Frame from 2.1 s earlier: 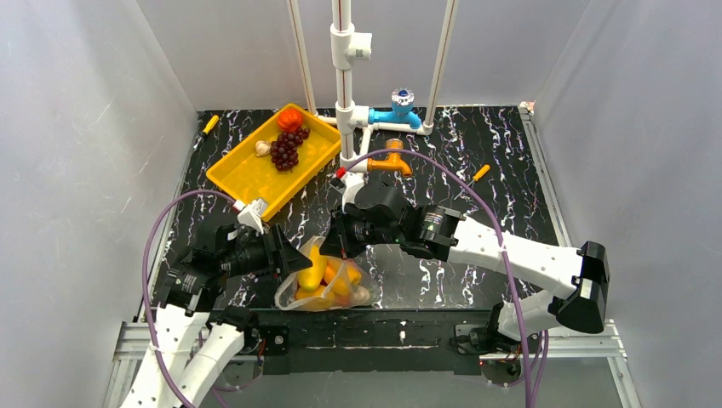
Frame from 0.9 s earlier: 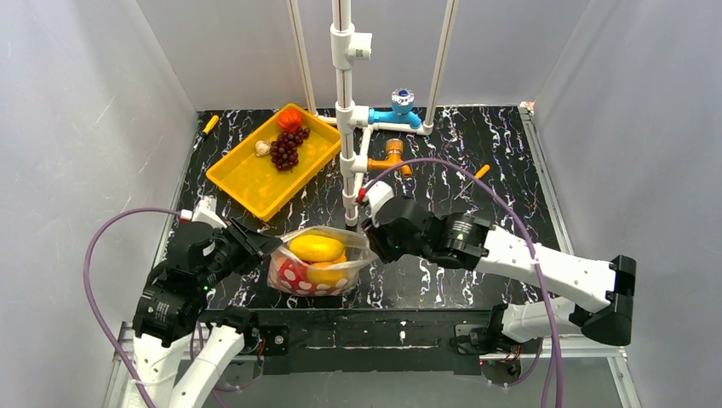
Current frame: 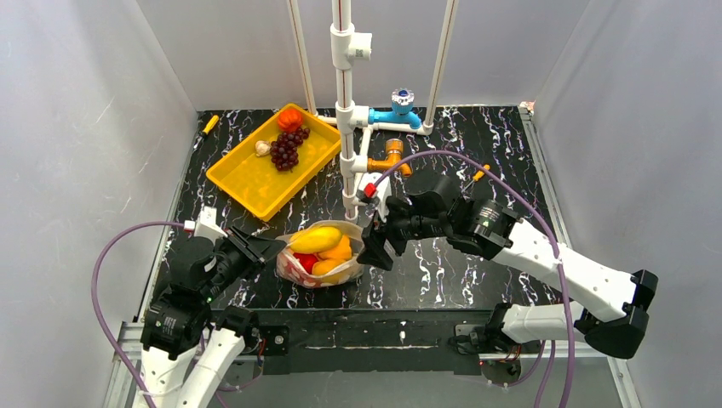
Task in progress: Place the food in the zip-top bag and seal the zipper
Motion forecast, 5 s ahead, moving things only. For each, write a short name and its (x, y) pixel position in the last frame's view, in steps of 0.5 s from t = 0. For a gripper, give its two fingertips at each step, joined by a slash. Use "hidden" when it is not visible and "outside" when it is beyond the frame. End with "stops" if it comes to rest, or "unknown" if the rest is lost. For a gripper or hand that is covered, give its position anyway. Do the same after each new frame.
polka-dot zip-top bag of toy food: (320, 255) (322, 256) (321, 255) (317, 256) (331, 256) (357, 254) stops
robot's left gripper: (281, 244)/(284, 241) (281, 244)/(283, 242) (280, 246)/(283, 243) (277, 243)/(279, 240) (257, 253)/(271, 234) (294, 239)/(315, 254) (321, 238)/(327, 256) (329, 245)/(330, 252) (319, 237)/(320, 239) (308, 231)/(309, 232) (313, 229)/(314, 230)
robot's right gripper: (357, 258)/(367, 230) (375, 264)/(378, 235) (374, 244)/(378, 216) (363, 234)/(363, 234) (386, 238)/(386, 238) (398, 231)/(398, 231) (398, 233)/(398, 233) (396, 234)/(396, 234) (405, 231)/(405, 231) (413, 235)/(413, 235) (416, 238)/(416, 238)

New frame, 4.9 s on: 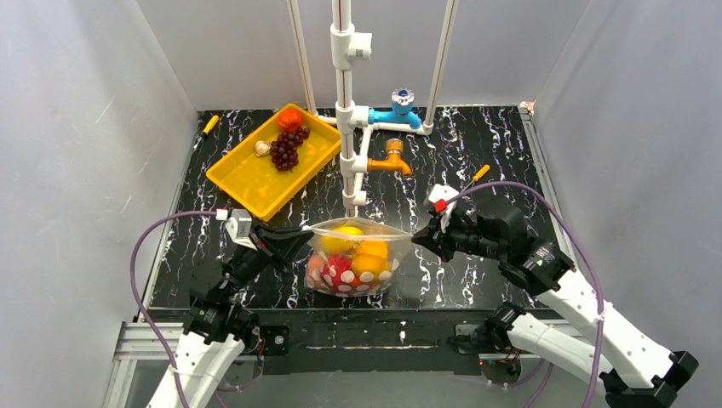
polka-dot zip-top bag of toy food: (355, 257) (359, 261) (358, 264) (360, 268) (358, 269) (360, 269) (358, 272) (356, 273) (355, 273) (353, 273) (349, 272)
robot's left gripper: (310, 228)/(312, 229) (320, 240)/(321, 242) (325, 247)/(325, 250) (326, 253)/(326, 255) (326, 254)/(326, 256) (323, 247)/(329, 265) (330, 254)/(330, 255) (329, 256)/(330, 257) (328, 256)/(329, 258) (326, 255)/(326, 256) (321, 251)/(321, 253)
robot's right gripper: (414, 238)/(414, 238) (413, 244)/(421, 230) (356, 263)/(353, 222) (331, 274)/(322, 245) (328, 256)/(328, 256) (333, 256)/(333, 256) (332, 256)/(332, 256) (326, 262)/(323, 242) (321, 257)/(320, 249) (320, 252)/(320, 252) (335, 248)/(335, 248)

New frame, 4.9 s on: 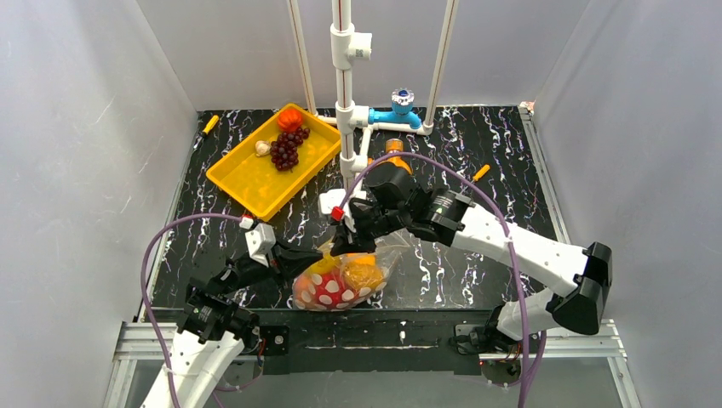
polka-dot zip-top bag of toy food: (347, 273) (356, 269) (357, 268) (346, 273) (344, 273) (346, 271) (346, 269) (358, 263) (364, 266) (371, 266) (376, 266)
robot's left gripper: (321, 252)/(321, 253) (324, 243)/(329, 259) (337, 249)/(339, 263) (330, 250)/(330, 252) (332, 245)/(337, 260) (336, 242)/(339, 256) (333, 240)/(333, 242) (312, 235)/(313, 236) (293, 229)/(295, 229) (292, 229)/(301, 236) (335, 214)/(343, 248)
robot's right gripper: (331, 249)/(331, 249) (335, 246)/(335, 245) (332, 248)/(332, 248) (335, 248)/(335, 247) (346, 248)/(346, 248) (339, 247)/(339, 246) (337, 247)/(337, 246) (350, 245)/(350, 245) (386, 252)/(386, 251) (402, 265)/(402, 264) (392, 258)/(392, 258)

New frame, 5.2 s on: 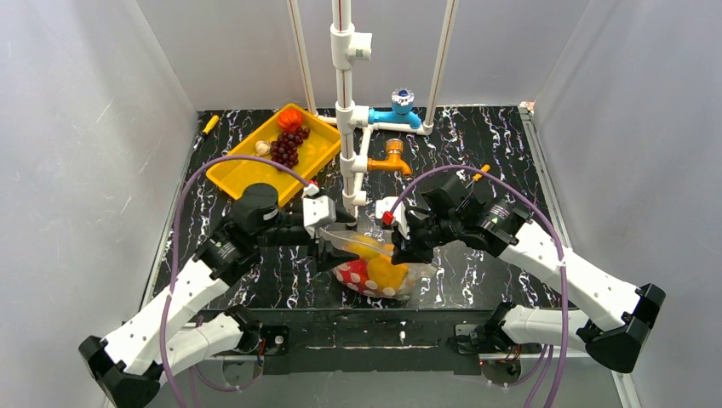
polka-dot zip-top bag of toy food: (377, 266) (378, 268) (376, 267) (349, 275) (347, 278) (344, 281) (344, 281) (341, 280) (348, 274) (349, 277) (345, 280)
robot's left gripper: (355, 221)/(359, 255) (374, 232)/(376, 260) (366, 247)/(366, 249) (334, 254)/(335, 255) (326, 259)/(326, 260) (326, 263)/(327, 265) (326, 263)/(326, 265) (322, 260)/(323, 261) (319, 253)/(320, 255) (319, 254)/(320, 257) (340, 241)/(347, 266)
robot's right gripper: (391, 259)/(391, 258) (391, 259)/(391, 259) (390, 256)/(390, 255) (386, 254)/(386, 253) (387, 259)/(387, 258) (388, 276)/(387, 252) (378, 262)/(377, 245) (380, 256)/(380, 255) (388, 252)/(388, 250) (388, 254)/(388, 253) (376, 263)/(376, 262)

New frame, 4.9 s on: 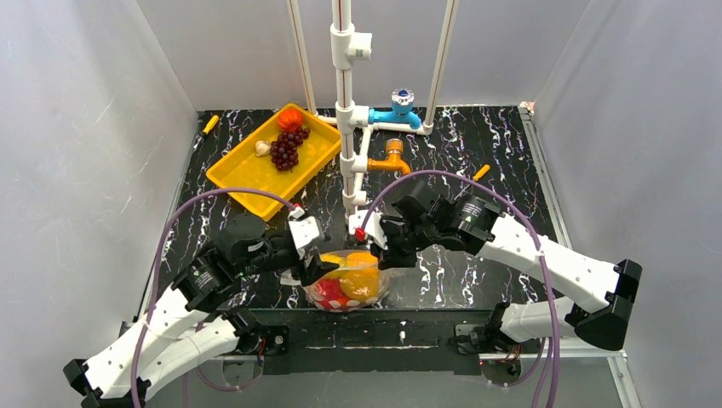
robot's left gripper: (331, 239)/(340, 264) (353, 257)/(355, 267) (348, 259)/(348, 260) (350, 255)/(353, 268) (372, 245)/(377, 264) (375, 249)/(375, 252) (361, 253)/(362, 256) (340, 244)/(350, 277) (347, 265)/(348, 271) stops
robot's right gripper: (379, 265)/(378, 264) (373, 261)/(373, 258) (389, 265)/(392, 246) (376, 253)/(376, 253) (375, 253)/(375, 253) (376, 250)/(376, 250) (378, 254)/(378, 254) (381, 260)/(381, 260) (383, 263)/(383, 259) (372, 269)/(370, 243) (353, 269)/(350, 253)

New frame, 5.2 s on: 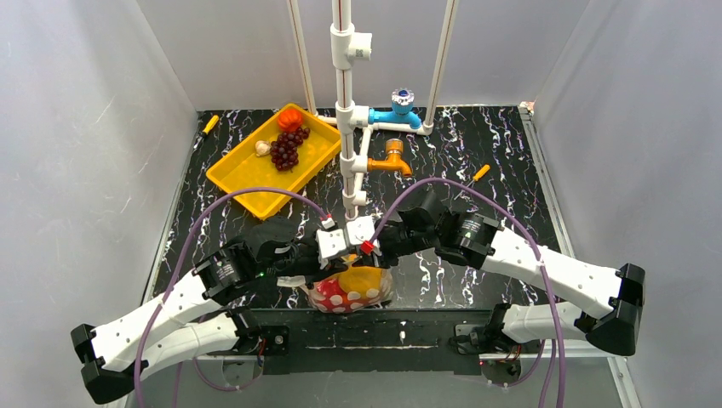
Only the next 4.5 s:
polka-dot zip-top bag of toy food: (345, 284) (341, 280) (335, 275) (334, 281) (333, 287) (344, 277) (375, 253) (409, 235) (422, 233) (423, 233)
robot's left gripper: (348, 266)/(348, 268) (340, 259)/(340, 261) (333, 258)/(334, 260) (336, 266)/(336, 268) (341, 268)/(342, 270) (333, 248)/(343, 278) (297, 222)/(324, 254) (288, 223)/(316, 250) (255, 208)/(289, 230) (196, 201)/(237, 217)
robot's right gripper: (351, 264)/(349, 255) (362, 253)/(362, 252) (386, 261)/(385, 243) (374, 265)/(376, 233) (356, 265)/(357, 253) (368, 254)/(368, 254) (411, 230)/(411, 230) (458, 218)/(462, 219) (481, 182)/(519, 189) (533, 172)/(577, 182)

